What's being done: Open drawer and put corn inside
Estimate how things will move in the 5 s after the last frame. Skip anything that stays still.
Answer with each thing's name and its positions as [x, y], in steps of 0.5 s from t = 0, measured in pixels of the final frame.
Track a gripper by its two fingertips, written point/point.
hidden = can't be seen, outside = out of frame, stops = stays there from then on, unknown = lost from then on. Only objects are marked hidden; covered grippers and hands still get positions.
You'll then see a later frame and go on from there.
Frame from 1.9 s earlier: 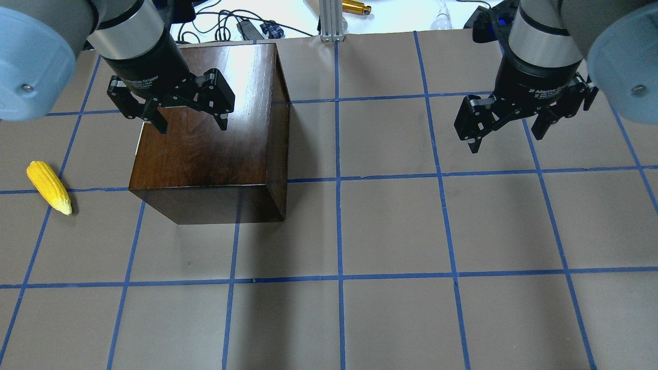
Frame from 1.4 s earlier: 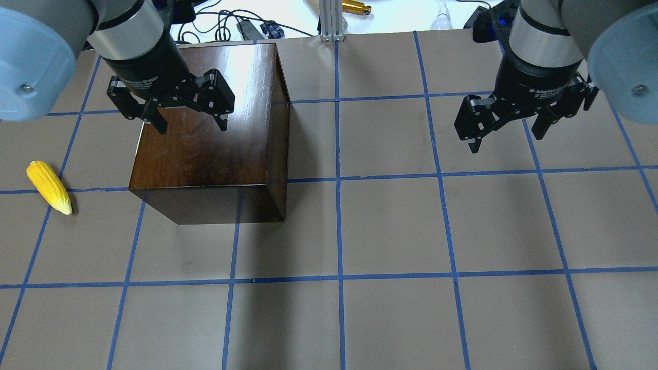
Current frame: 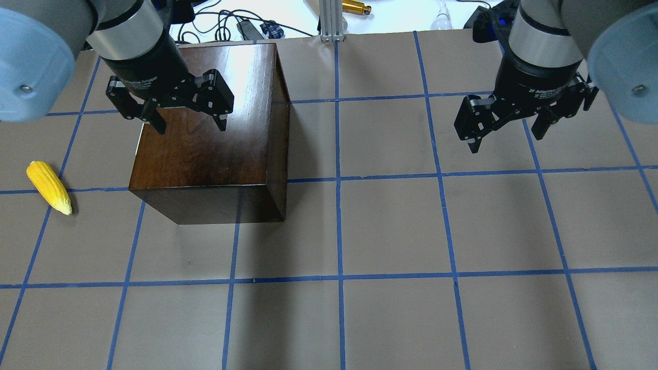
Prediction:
robot's left gripper: [167, 129]/[221, 126] [167, 129]/[222, 126] [158, 125]/[212, 120] [100, 123]/[152, 115] [28, 134]/[75, 127] [33, 144]/[75, 137] [61, 150]/[98, 145] [90, 141]/[120, 136] [112, 133]/[139, 125] [121, 134]/[148, 126] [127, 140]/[153, 132]

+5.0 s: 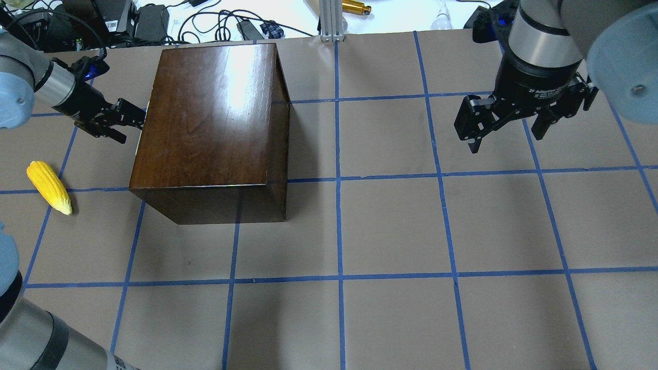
wooden drawer with light interior: hidden [192, 130] [187, 131] [179, 132] [171, 133] [162, 134] [152, 135] [141, 136] [138, 136] stops
robot's left gripper: [127, 140]/[153, 132] [126, 140]/[152, 132] [121, 141]/[147, 133] [109, 143]/[135, 135] [105, 145]/[131, 137] [90, 149]/[117, 140] [85, 151]/[112, 141] [70, 154]/[96, 146] [64, 155]/[90, 146] [59, 155]/[85, 147] [33, 152]/[63, 145]

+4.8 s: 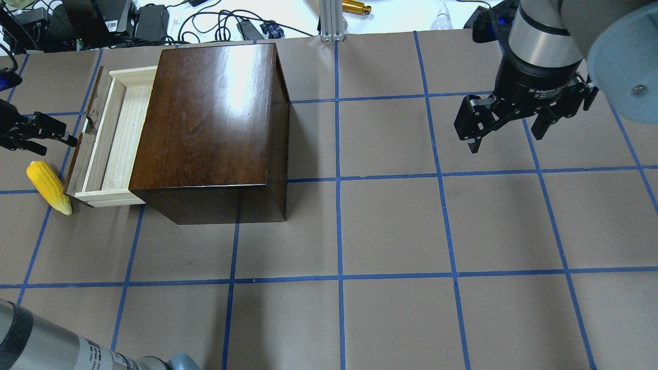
yellow corn cob: [49, 187] [49, 187] [49, 187] [49, 187] [50, 187] [48, 188] [46, 188] [46, 188] [43, 187] [43, 187] [27, 170]
robot's left gripper: [47, 152]/[75, 144] [13, 158]/[46, 151] [5, 169]/[41, 165] [20, 177]/[54, 174] [27, 185]/[60, 182] [32, 188]/[64, 184] [34, 189]/[66, 185] [35, 189]/[66, 185] [45, 188]/[60, 186] [45, 187]/[60, 185] [45, 175]/[47, 175]

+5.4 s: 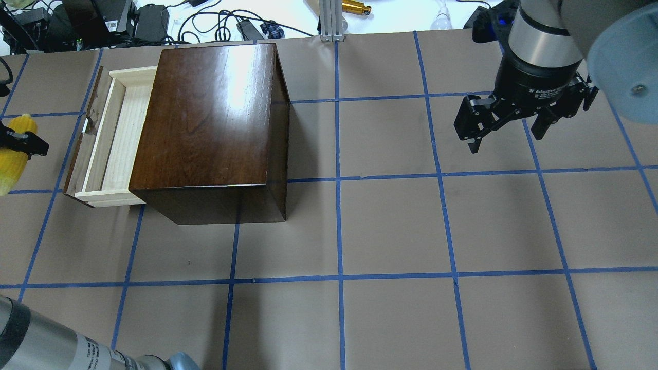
yellow corn cob: [12, 155] [23, 129] [72, 114] [85, 115] [91, 120] [106, 146] [128, 145] [113, 146] stops
robot's left gripper: [35, 160]/[37, 160] [46, 136]/[48, 135] [92, 125]/[94, 125] [106, 125]/[107, 125] [104, 127]/[112, 126] [87, 125]/[120, 121] [79, 118]/[117, 113] [97, 97]/[142, 89] [145, 92]/[194, 83] [160, 101]/[210, 93] [150, 112]/[202, 105]

